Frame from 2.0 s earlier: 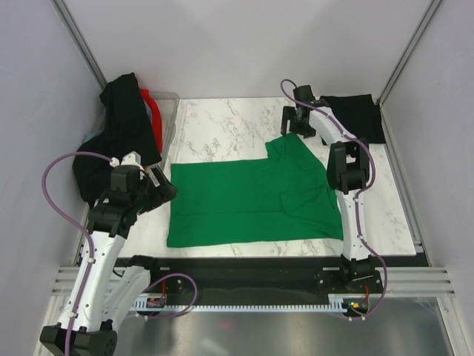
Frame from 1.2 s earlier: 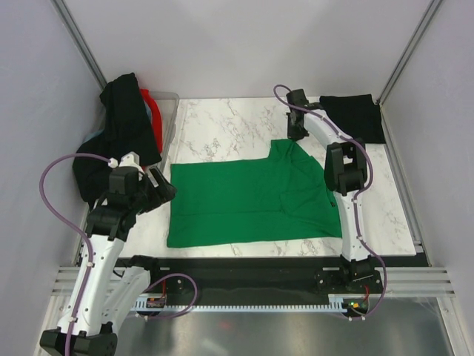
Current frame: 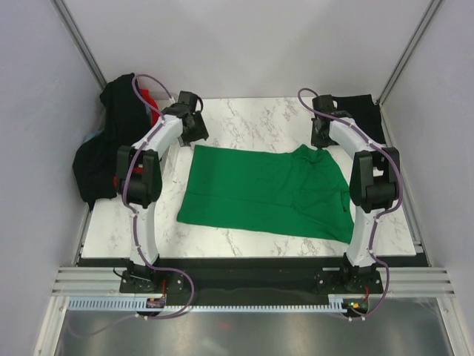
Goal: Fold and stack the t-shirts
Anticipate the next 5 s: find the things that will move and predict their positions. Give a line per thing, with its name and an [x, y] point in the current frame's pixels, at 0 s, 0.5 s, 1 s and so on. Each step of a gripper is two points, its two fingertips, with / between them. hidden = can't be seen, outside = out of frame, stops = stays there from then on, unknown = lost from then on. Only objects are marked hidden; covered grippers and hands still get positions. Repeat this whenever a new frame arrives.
green t-shirt: [270, 192] [270, 192] [270, 192] [269, 192] [269, 195] [269, 202] [269, 205] [269, 208] [267, 208] [265, 205] [251, 193]
robot's left gripper: [191, 144]/[205, 139] [194, 147]/[208, 143] [196, 146]/[207, 143] [200, 145]/[201, 145] [196, 153]/[196, 153] [190, 166]/[190, 166] [186, 166]/[186, 166] [181, 183]/[181, 183] [165, 193]/[186, 185] [192, 197]/[210, 194] [197, 218]/[215, 215]
robot's right gripper: [321, 146]/[321, 146] [319, 146]/[319, 146] [317, 149]/[317, 149] [319, 151]/[319, 151] [324, 156]/[324, 156] [326, 171]/[326, 171] [329, 180]/[329, 180] [332, 189]/[332, 189] [320, 191]/[338, 205] [298, 200]/[317, 213] [276, 156]/[295, 165]

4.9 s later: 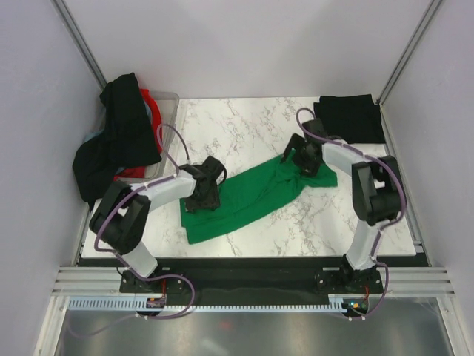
green t-shirt: [253, 194] [246, 187] [242, 182] [242, 182] [242, 182] [242, 182] [242, 182] [243, 183] [247, 184] [249, 167] [248, 158]
robot's left gripper: [195, 211]/[213, 208] [220, 235]/[236, 230] [226, 203]/[248, 200] [210, 182]/[233, 182] [179, 211]/[202, 206] [184, 235]/[204, 228] [189, 241]/[204, 235] [202, 241]/[202, 241] [212, 247]/[212, 247] [224, 206]/[224, 206] [222, 162]/[222, 162]
robot's right gripper: [282, 163]/[301, 174] [247, 132]/[263, 140] [247, 130]/[265, 135] [261, 155]/[283, 156] [274, 223]/[293, 226] [248, 248]/[265, 249] [248, 249]/[253, 249] [251, 249]/[251, 249] [266, 248]/[266, 248] [267, 220]/[267, 220] [271, 172]/[271, 172]

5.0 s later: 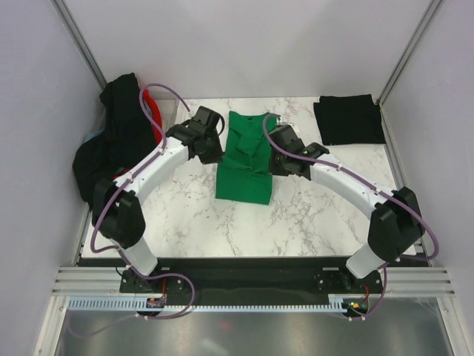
green t-shirt: [248, 158] [249, 157] [249, 156] [249, 156] [249, 157] [250, 157] [250, 160] [251, 168] [250, 189] [249, 187] [247, 185]
robot's left gripper: [221, 160]/[221, 160] [228, 154]/[228, 154] [218, 135]/[230, 130] [205, 174]/[216, 170] [204, 196]/[213, 193] [210, 195]/[221, 191] [220, 194]/[220, 194] [224, 202]/[224, 202] [223, 221]/[223, 221] [220, 197]/[220, 197] [214, 167]/[214, 167]
robot's right gripper: [272, 170]/[272, 170] [271, 169]/[271, 169] [263, 141]/[282, 144] [266, 188]/[281, 192] [263, 197]/[268, 199] [266, 199]/[266, 199] [265, 199]/[265, 199] [273, 207]/[273, 207] [280, 221]/[280, 221] [278, 198]/[278, 198] [273, 174]/[273, 174]

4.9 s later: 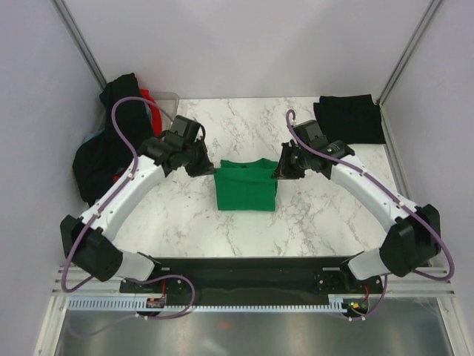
green t-shirt: [247, 185] [247, 181] [248, 173] [248, 173] [248, 174] [248, 175] [248, 176] [248, 176] [249, 176] [249, 176] [260, 172]
robot's left gripper: [214, 171]/[214, 171] [221, 156]/[221, 156] [223, 140]/[232, 136] [211, 141]/[223, 136] [227, 190]/[236, 187] [236, 186]/[244, 184] [226, 186]/[235, 185] [188, 181]/[201, 180] [165, 200]/[178, 198] [157, 200]/[171, 197] [155, 199]/[168, 196]
robot's right gripper: [275, 176]/[275, 176] [274, 165]/[274, 165] [266, 155]/[277, 159] [243, 150]/[263, 154] [247, 192]/[262, 199] [248, 196]/[262, 201] [253, 204]/[269, 209] [267, 178]/[286, 184] [271, 161]/[288, 167] [275, 165]/[278, 166] [289, 158]/[289, 158]

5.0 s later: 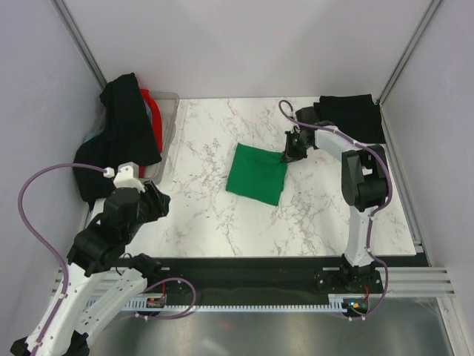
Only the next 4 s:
green t-shirt: [257, 174] [297, 151] [326, 129] [333, 114] [338, 118] [336, 119] [340, 122] stops
robot's right gripper: [285, 162]/[285, 162] [321, 127]/[321, 127] [336, 106]/[336, 106] [346, 89]/[346, 89] [351, 93]/[351, 93] [348, 90]/[348, 90] [360, 96]/[372, 94] [369, 92]/[393, 99] [315, 119]/[337, 129]

